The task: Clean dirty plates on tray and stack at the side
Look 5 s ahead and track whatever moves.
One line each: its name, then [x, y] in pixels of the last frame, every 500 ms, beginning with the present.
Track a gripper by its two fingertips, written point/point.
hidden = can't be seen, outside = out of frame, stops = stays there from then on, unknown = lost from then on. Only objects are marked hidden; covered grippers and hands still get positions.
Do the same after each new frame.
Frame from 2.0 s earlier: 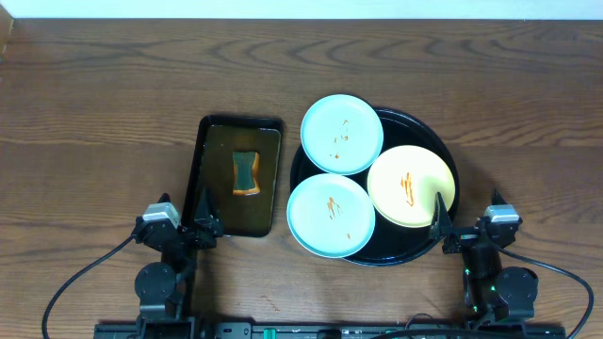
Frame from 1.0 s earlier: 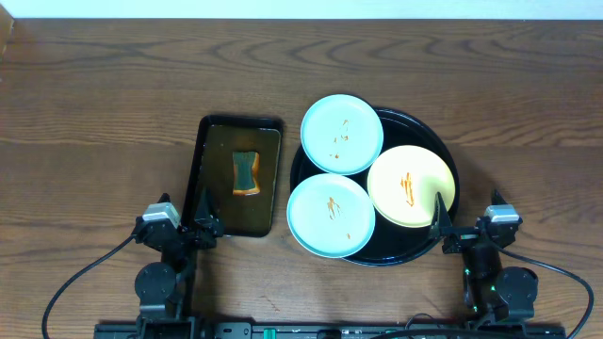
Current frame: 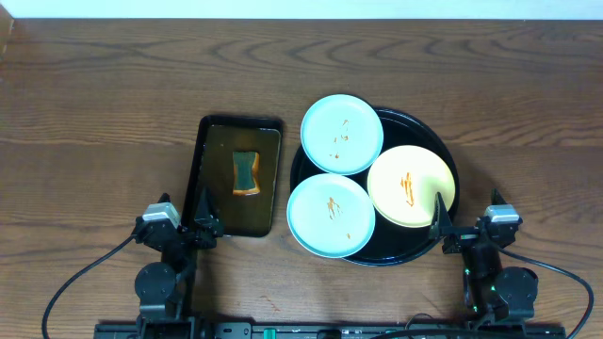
robot's left gripper: [167, 196]/[204, 190] [167, 196]/[204, 190] [173, 207]/[210, 200] [167, 195]/[206, 186] [166, 173]/[206, 163] [171, 152]/[210, 143] [215, 162]/[248, 161] [230, 172]/[254, 173] [239, 173]/[252, 173] [245, 174]/[246, 175] [243, 169]/[244, 169]
robot's right gripper: [438, 194]/[489, 191] [438, 194]/[489, 191] [436, 196]/[485, 195] [438, 193]/[487, 194] [433, 180]/[482, 184] [415, 183]/[452, 184] [376, 213]/[404, 215] [360, 222]/[386, 228] [361, 224]/[385, 229] [361, 231]/[376, 234] [368, 227]/[368, 227]

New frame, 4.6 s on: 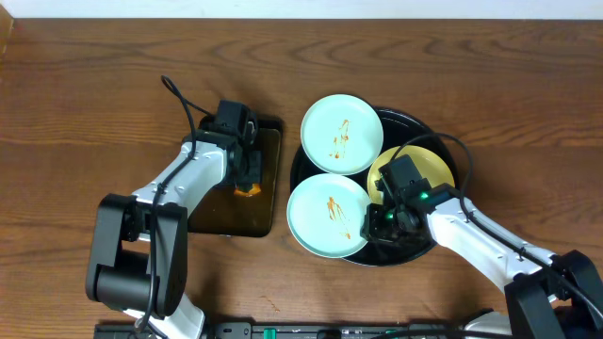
green and orange sponge: [247, 175] [245, 168] [245, 158] [247, 137] [247, 123] [243, 167] [242, 187] [280, 185] [330, 204] [343, 216] [321, 208]
robot's left gripper: [245, 175]/[246, 175] [242, 165]/[243, 165] [240, 160]/[241, 160] [243, 132]/[244, 133] [241, 116]/[243, 116] [238, 176]/[239, 176] [236, 187]/[238, 187] [270, 171]/[272, 171] [333, 206]/[335, 206] [345, 224]/[346, 224] [315, 203]/[316, 203]

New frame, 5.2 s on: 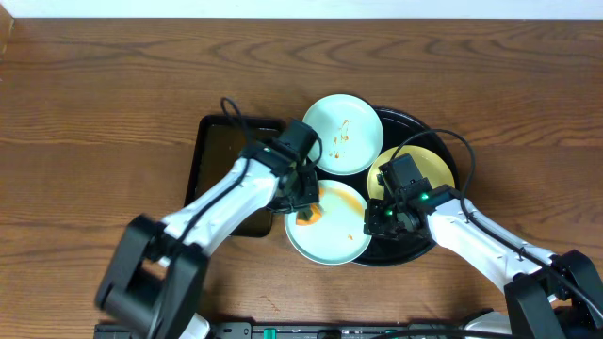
green and orange sponge: [308, 204] [271, 185] [253, 178] [251, 178] [265, 180] [297, 191] [353, 226] [365, 225] [362, 226] [353, 221] [355, 223]
light blue plate: [328, 222] [329, 222] [326, 218] [330, 207] [336, 210] [339, 222] stops
robot's left gripper: [303, 203]/[305, 202] [266, 179]/[268, 179] [244, 171]/[246, 171] [244, 173]/[246, 172] [244, 173]/[246, 172] [300, 186]/[302, 186] [350, 226]/[352, 226] [361, 223]/[363, 222] [360, 225]/[362, 225] [342, 219]/[343, 219] [348, 220]/[349, 220]
robot's right gripper: [369, 227]/[369, 227] [367, 226]/[371, 227] [366, 224]/[366, 224] [369, 205]/[369, 205] [387, 197]/[387, 197] [381, 227]/[381, 227] stops

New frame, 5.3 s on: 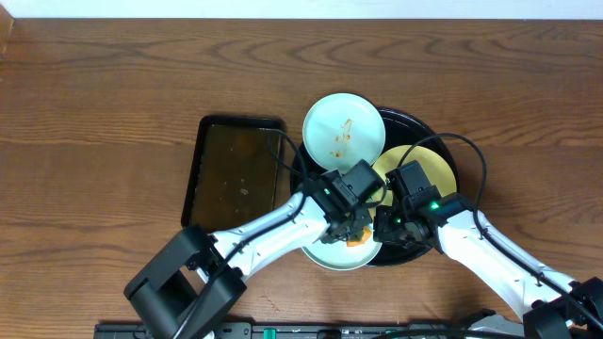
green and orange sponge: [358, 226] [359, 231] [357, 232] [356, 239] [360, 249] [361, 243] [344, 224] [311, 202] [285, 190] [263, 184] [240, 179]
light blue plate: [341, 226] [342, 228] [341, 228] [340, 229] [341, 229] [341, 229] [338, 225] [334, 222] [317, 208] stops
robot's left gripper: [350, 224]/[352, 224] [351, 231]/[353, 231] [341, 224]/[343, 224] [355, 243]/[357, 244] [356, 248]/[359, 249] [362, 245]/[366, 246] [337, 216]/[342, 217] [304, 199]/[308, 199] [279, 187]/[283, 187] [246, 176]/[250, 176] [224, 172]/[230, 171]
robot's right gripper: [380, 231]/[380, 231] [381, 231]/[381, 231] [381, 232]/[381, 232] [381, 232]/[381, 232] [382, 232]/[382, 232] [383, 232]/[383, 232] [381, 232]/[381, 232] [379, 230]/[379, 230] [380, 230]/[381, 230] [365, 221]/[376, 223] [351, 224]/[360, 226]

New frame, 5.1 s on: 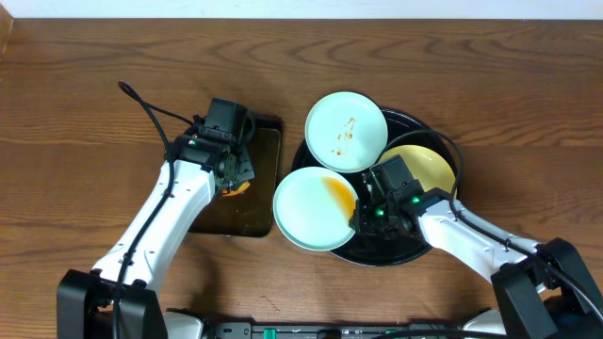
light blue plate: [317, 209] [317, 211] [330, 210] [366, 190] [379, 172] [373, 164] [362, 159] [366, 157] [436, 146] [506, 149] [527, 169]
robot's right gripper: [351, 224]/[355, 224] [351, 219]/[351, 219] [373, 204]/[373, 204] [409, 180]/[409, 180] [425, 156]/[425, 156] [396, 153]/[396, 153] [389, 146]/[389, 146] [394, 147]/[394, 147] [479, 136]/[479, 136] [574, 175]/[574, 175] [566, 194]/[567, 195]

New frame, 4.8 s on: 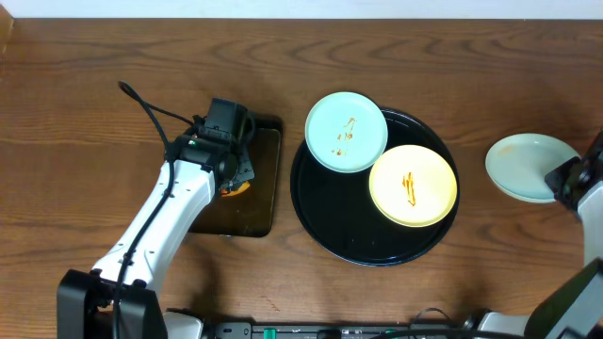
green and orange sponge: [234, 177] [234, 177] [234, 177] [234, 177] [234, 177] [235, 177] [288, 177] [327, 191] [359, 209] [391, 227] [380, 215]
light blue plate: [533, 168] [518, 171] stops
yellow plate: [413, 186] [413, 186] [413, 186] [413, 186] [410, 187] [383, 206] [371, 209] stops
robot's left gripper: [224, 172]/[230, 171] [224, 172]/[230, 171] [224, 172]/[230, 171] [224, 172]/[230, 171] [224, 172]/[230, 171] [224, 172]/[230, 171] [279, 172]/[281, 172] [353, 187]/[355, 187] [384, 212]/[385, 212] [392, 224]/[394, 224] [375, 212]/[376, 213]
robot's right gripper: [574, 192]/[574, 192] [536, 171]/[548, 184] [446, 197]/[461, 205] [424, 217]/[438, 225] [423, 221]/[433, 227] [417, 228]/[417, 228] [409, 222]/[409, 222] stops

